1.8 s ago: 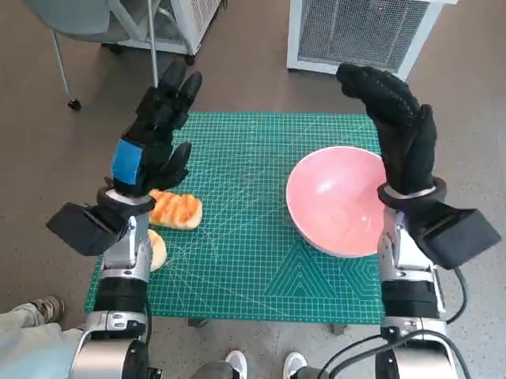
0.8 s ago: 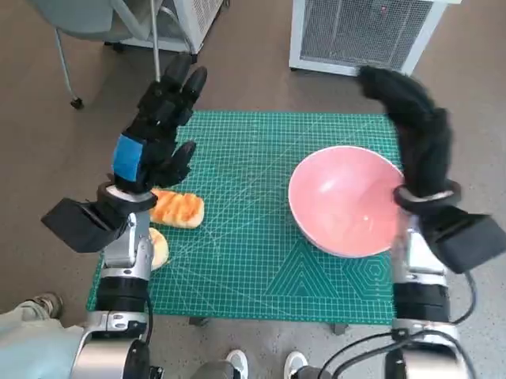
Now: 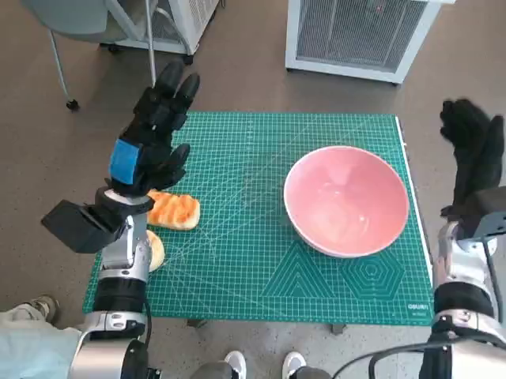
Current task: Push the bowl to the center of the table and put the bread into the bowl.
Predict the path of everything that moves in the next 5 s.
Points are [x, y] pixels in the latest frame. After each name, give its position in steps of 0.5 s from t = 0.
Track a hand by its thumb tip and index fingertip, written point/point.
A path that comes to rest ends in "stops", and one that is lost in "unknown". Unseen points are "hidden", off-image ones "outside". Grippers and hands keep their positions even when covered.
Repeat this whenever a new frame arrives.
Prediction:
pink bowl: [348, 202] [348, 202] [344, 199] [336, 196] [311, 191] [291, 194] [283, 196] stops
hand on the left: [186, 145]/[196, 76] [185, 146]/[194, 76] [181, 143]/[188, 73] [177, 141]/[182, 70] [173, 143]/[178, 70] [169, 144]/[173, 71] [168, 143]/[171, 71] [174, 143]/[178, 71] [178, 142]/[182, 63] [178, 138]/[180, 50] [179, 134]/[179, 38]
hand on the right: [498, 117]/[461, 101] [482, 138]/[451, 131] [451, 150]/[419, 146] [420, 158]/[389, 156] [401, 153]/[367, 148] [386, 148]/[351, 143] [376, 142]/[342, 138] [392, 114]/[350, 105] [406, 99]/[348, 79] [410, 103]/[336, 70] [414, 107]/[323, 62]

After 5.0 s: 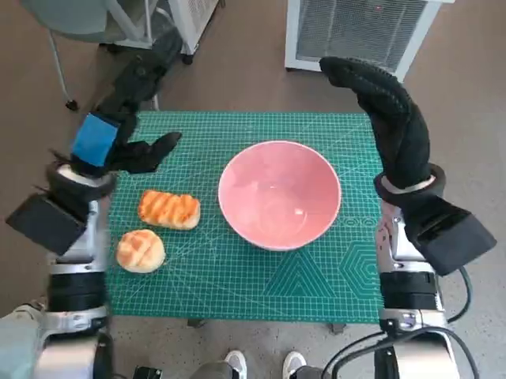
long ridged bread: [171, 209] [171, 209] [171, 209] [171, 209] [171, 209] [171, 209] [171, 207] [167, 160] [239, 164] [285, 189] [288, 198]
hand on the left: [179, 134]/[179, 38] [173, 169]/[179, 92] [170, 203]/[181, 142] [170, 219]/[188, 164] [172, 225]/[191, 179] [173, 227]/[192, 188] [169, 224]/[194, 190] [168, 183]/[191, 139] [235, 186]/[265, 143] [275, 206]/[311, 172] [275, 215]/[314, 179]
hand on the right: [414, 107]/[323, 62] [418, 101]/[326, 58] [421, 97]/[328, 56] [424, 99]/[331, 57] [426, 99]/[333, 57] [428, 100]/[334, 58] [430, 100]/[334, 58] [429, 100]/[334, 57] [429, 102]/[334, 60] [434, 100]/[337, 58] [438, 103]/[339, 60]

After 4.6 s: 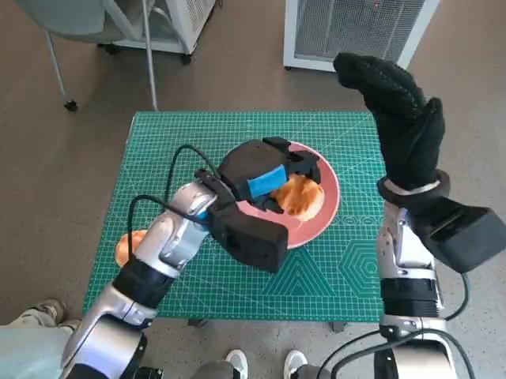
long ridged bread: [292, 194] [287, 199] [267, 202] [270, 203] [273, 204] stops
hand on the left: [281, 211]/[318, 178] [273, 216]/[313, 179] [257, 214]/[300, 149] [208, 246]/[248, 176] [158, 277]/[196, 203] [120, 306]/[156, 228] [131, 306]/[163, 234] [145, 289]/[169, 229] [147, 271]/[167, 221] [147, 264]/[166, 224] [143, 266]/[162, 232]

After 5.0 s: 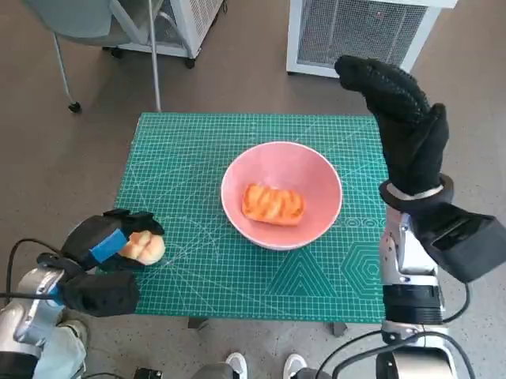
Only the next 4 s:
round bread bun: [142, 246] [143, 224] [156, 182] [224, 145] [276, 146] [285, 165] [287, 173] [292, 177] [293, 178]
hand on the left: [143, 266]/[162, 232] [144, 246]/[164, 208] [160, 207]/[179, 162] [225, 171]/[250, 123] [275, 172]/[304, 130] [283, 187]/[316, 144] [283, 183]/[312, 125] [243, 148]/[258, 70] [198, 130]/[200, 46]
hand on the right: [439, 105]/[338, 60] [438, 105]/[338, 61] [438, 104]/[338, 61] [436, 102]/[337, 59] [439, 102]/[338, 58] [441, 102]/[340, 57] [443, 102]/[342, 57] [449, 101]/[346, 54] [444, 100]/[343, 51]

